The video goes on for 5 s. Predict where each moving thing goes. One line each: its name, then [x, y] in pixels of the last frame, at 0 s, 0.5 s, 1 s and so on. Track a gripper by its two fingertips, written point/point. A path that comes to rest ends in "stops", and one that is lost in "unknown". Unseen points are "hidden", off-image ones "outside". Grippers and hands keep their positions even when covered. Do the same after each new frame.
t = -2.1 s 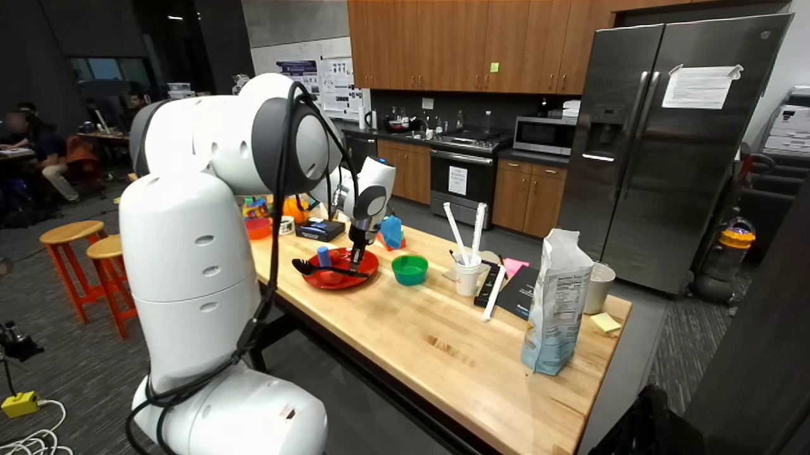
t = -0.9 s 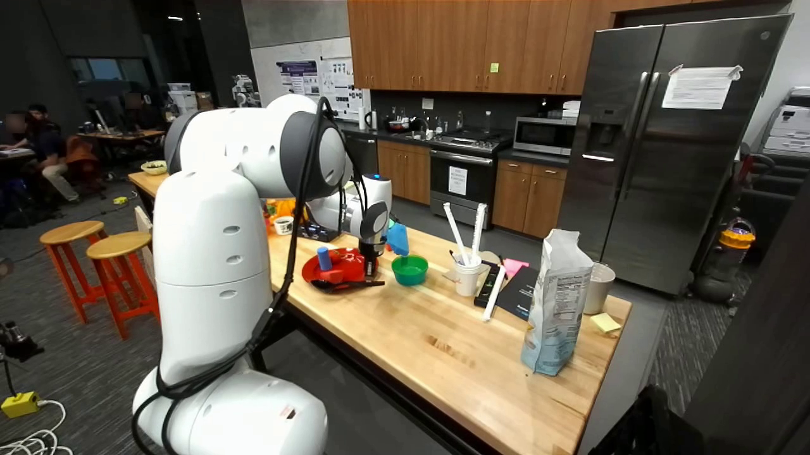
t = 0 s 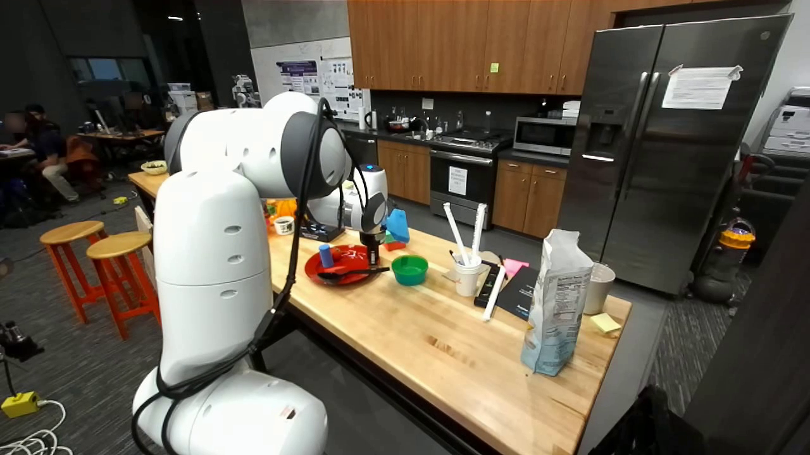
black serving spoon: [348, 273] [350, 271] [348, 268] [325, 269] [323, 262] [334, 259] [342, 260] [344, 259] [345, 260] stops
gripper: [374, 272]/[374, 272] [375, 265]/[375, 266] [371, 256]/[371, 257] [349, 261]/[349, 262] [339, 259]/[339, 259] [362, 254]/[362, 255] [365, 255]/[365, 255] [368, 258]/[368, 259] stops

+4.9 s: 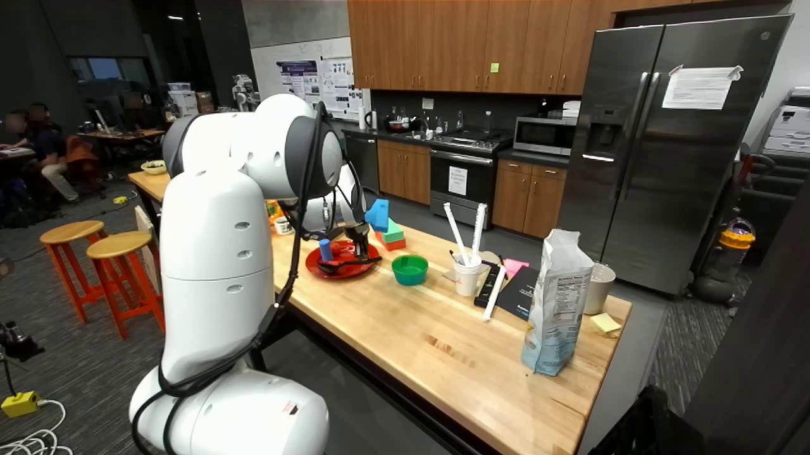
black serving spoon: [347, 264] [354, 264] [358, 262] [358, 256] [358, 251] [356, 250] [355, 249] [354, 249] [353, 247] stops
gripper: [368, 262]/[368, 262] [376, 256]/[376, 257] [380, 252]/[380, 252] [380, 244]/[380, 245] [376, 238]/[376, 239] [374, 240]/[375, 241] [374, 244]/[374, 245] [374, 245]/[374, 246] [380, 241]/[381, 242] [385, 229]/[385, 229] [381, 226]/[381, 227]

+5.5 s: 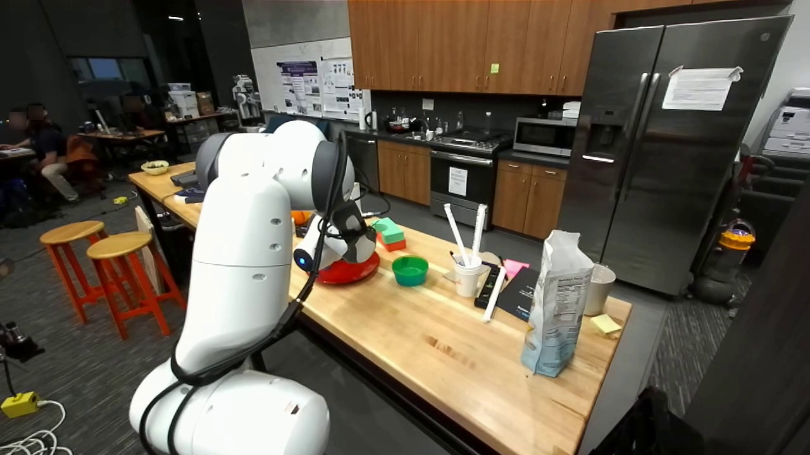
black serving spoon: [349, 240] [349, 240] [348, 239] hidden hidden hidden hidden hidden hidden [371, 223] [378, 222]
gripper: [368, 226]/[369, 226] [369, 226]/[370, 227] [368, 227]/[369, 228] [343, 227]/[343, 228] [348, 222]/[349, 223] [357, 204]/[357, 205] [358, 208]/[358, 209] [369, 213]/[370, 214] [381, 212]/[381, 213] [387, 211]/[388, 211] [395, 211]/[396, 212]

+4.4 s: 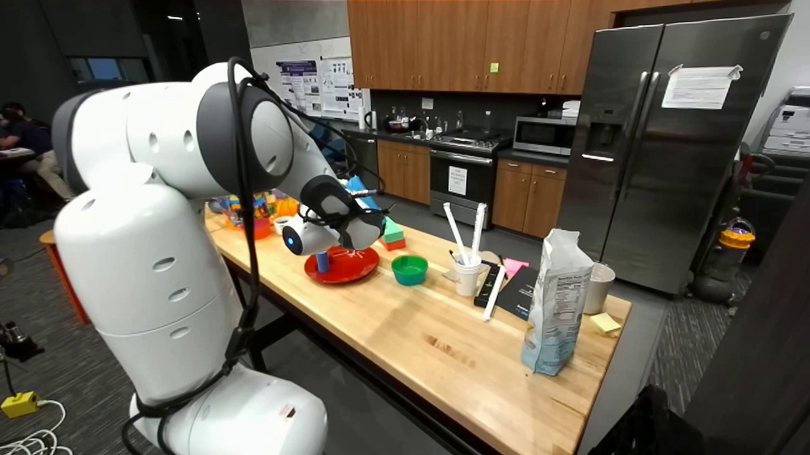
black serving spoon: [370, 224] [376, 221] [385, 223] [396, 228] [401, 239] [404, 245] [395, 250] [397, 246] [393, 236] stops
gripper: [386, 211]/[386, 212] [394, 210]/[395, 211] [400, 213]/[400, 214] [409, 220]/[410, 221] [414, 232]/[415, 234] [419, 238]/[419, 239] [406, 244]/[406, 245] [409, 239]/[409, 240] [404, 228]/[405, 229] stops

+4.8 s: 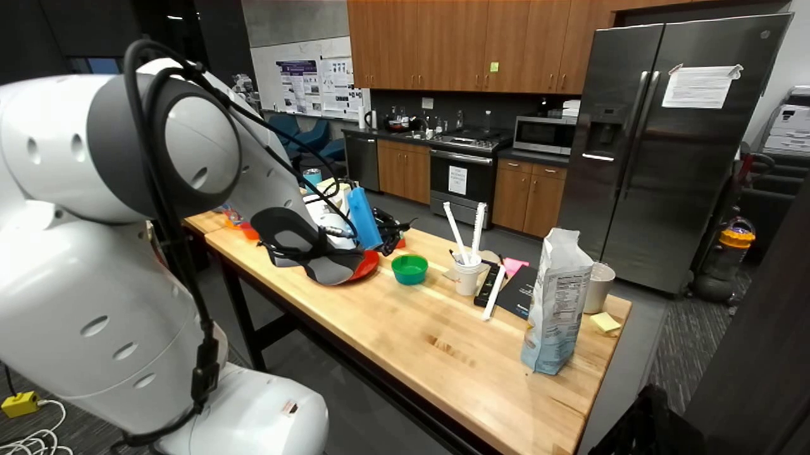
black serving spoon: [395, 230] [394, 232] [392, 232] [392, 232] [404, 233] [413, 234] [411, 233] [408, 232] [403, 232] [395, 233] [383, 235]
gripper: [407, 226]/[407, 227] [407, 227]/[407, 228] [405, 232]/[405, 233] [405, 230]/[406, 231] [409, 234]/[409, 235] [437, 231]/[437, 232] [439, 230]/[439, 231] [432, 226]/[433, 227] [420, 230]/[420, 231] [405, 232]/[405, 233] [404, 230]/[404, 231]

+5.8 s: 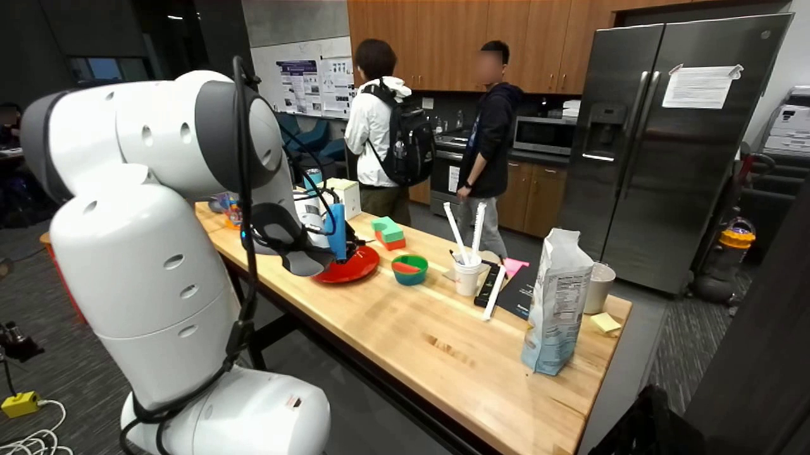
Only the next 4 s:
black serving spoon: [352, 245] [340, 252] [341, 254] [343, 253] [343, 253] [343, 253] [345, 245] [358, 239] [379, 238]
gripper: [363, 242]/[363, 243] [353, 250]/[353, 251] [358, 250]/[358, 251] [360, 246]/[361, 247] [360, 246]/[360, 247] [360, 247]/[360, 248] [361, 235]/[361, 236] [363, 232]/[364, 233] [399, 230]/[400, 230]

